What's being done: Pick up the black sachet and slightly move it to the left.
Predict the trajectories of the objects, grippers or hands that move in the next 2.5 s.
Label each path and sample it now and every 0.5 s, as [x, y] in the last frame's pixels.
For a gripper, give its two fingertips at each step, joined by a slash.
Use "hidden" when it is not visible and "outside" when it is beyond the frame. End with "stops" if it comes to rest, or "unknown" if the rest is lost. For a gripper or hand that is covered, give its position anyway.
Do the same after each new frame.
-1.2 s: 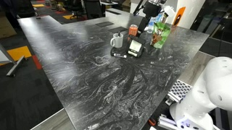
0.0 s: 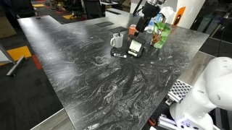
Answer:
black sachet with pale label: [136, 47] [136, 47] [135, 47] [135, 47] [132, 43] [122, 48]
robot gripper: [135, 38]/[140, 35] [134, 38]/[140, 36] [134, 39]/[139, 37] [136, 41]/[137, 39] [133, 38]/[134, 36] [123, 42]/[124, 40]

